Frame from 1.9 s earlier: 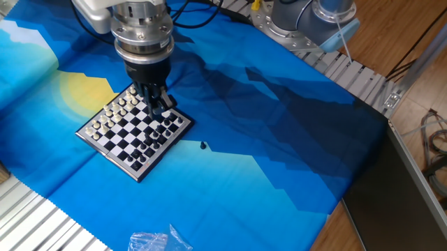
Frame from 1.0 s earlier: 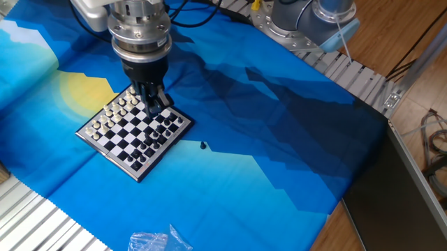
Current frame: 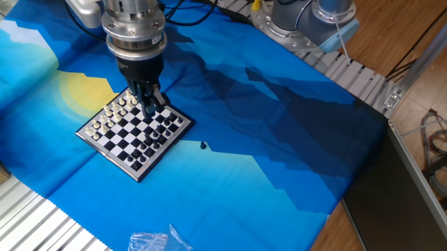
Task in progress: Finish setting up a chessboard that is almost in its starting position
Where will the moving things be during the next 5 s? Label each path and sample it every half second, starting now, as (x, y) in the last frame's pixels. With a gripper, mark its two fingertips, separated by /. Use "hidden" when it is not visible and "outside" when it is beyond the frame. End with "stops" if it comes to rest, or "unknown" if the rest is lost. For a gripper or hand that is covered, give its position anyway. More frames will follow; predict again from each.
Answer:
gripper: (150, 115)/(150, 114) (149, 113)/(148, 113) (147, 112)/(147, 111) (147, 112)/(147, 111) (150, 116)/(149, 116) (165, 120)/(164, 120) (175, 123)/(175, 123) (178, 126)/(178, 125) stops

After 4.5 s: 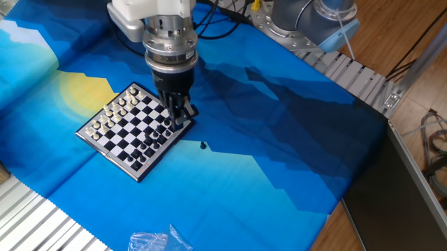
gripper: (179, 127)/(179, 127) (178, 128)/(178, 127) (176, 122)/(176, 122) (176, 117)/(176, 117) (179, 105)/(179, 105) (184, 99)/(184, 99) (187, 99)/(187, 99) (189, 102)/(189, 101) (189, 106)/(188, 106) (187, 124)/(187, 124) (185, 142)/(184, 142)

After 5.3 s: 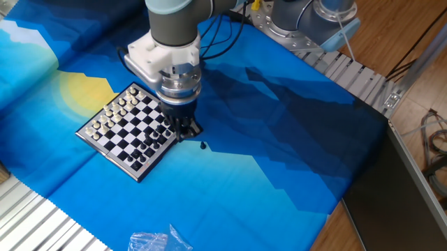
gripper: (183, 139)/(183, 139) (187, 139)/(183, 136) (192, 142)/(184, 135) (191, 142)/(185, 136) (191, 141)/(185, 135) (194, 142)/(187, 136) (195, 145)/(189, 139) (201, 147)/(194, 141) (206, 146)/(200, 140) stops

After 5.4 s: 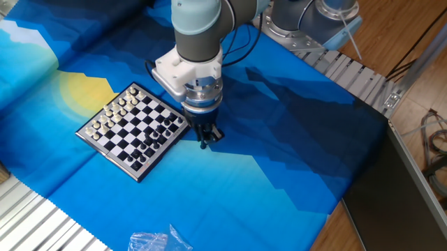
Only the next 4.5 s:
black chess piece: (203, 145) (203, 145) (202, 144) (200, 141) (195, 135) (188, 129) (183, 126) (177, 125) (174, 125) (172, 126)
gripper: (207, 145)/(202, 140) (206, 144)/(203, 141) (203, 141)/(203, 141) (200, 139)/(200, 139) (195, 134)/(195, 133) (190, 127)/(189, 127) (183, 124)/(183, 124) (177, 123)/(177, 123) (174, 123)/(174, 123) (173, 124)/(173, 124)

